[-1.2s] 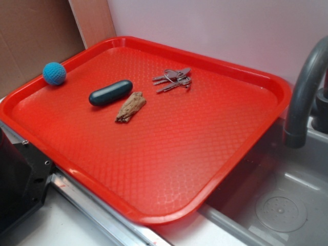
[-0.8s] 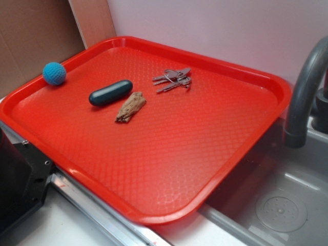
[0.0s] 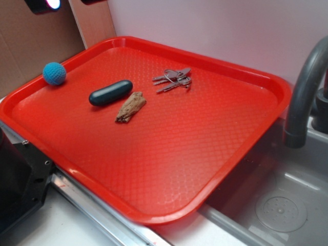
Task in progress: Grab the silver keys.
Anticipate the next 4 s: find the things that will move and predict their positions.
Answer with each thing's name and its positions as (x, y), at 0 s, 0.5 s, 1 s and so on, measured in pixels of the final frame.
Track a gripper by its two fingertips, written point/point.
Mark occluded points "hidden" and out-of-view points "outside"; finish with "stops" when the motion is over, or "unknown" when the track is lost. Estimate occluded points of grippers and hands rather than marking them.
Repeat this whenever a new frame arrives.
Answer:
silver keys: (174, 80) (174, 80) (174, 80) (174, 80) (174, 80) (174, 80) (173, 81) (162, 75) (126, 29)
robot's right gripper: (58, 13)/(98, 3) (59, 13)/(99, 3) (108, 41)/(146, 35) (127, 60)/(164, 57) (144, 72)/(179, 70) (153, 83)/(187, 81) (165, 83)/(180, 82) (152, 63)/(161, 65) outside

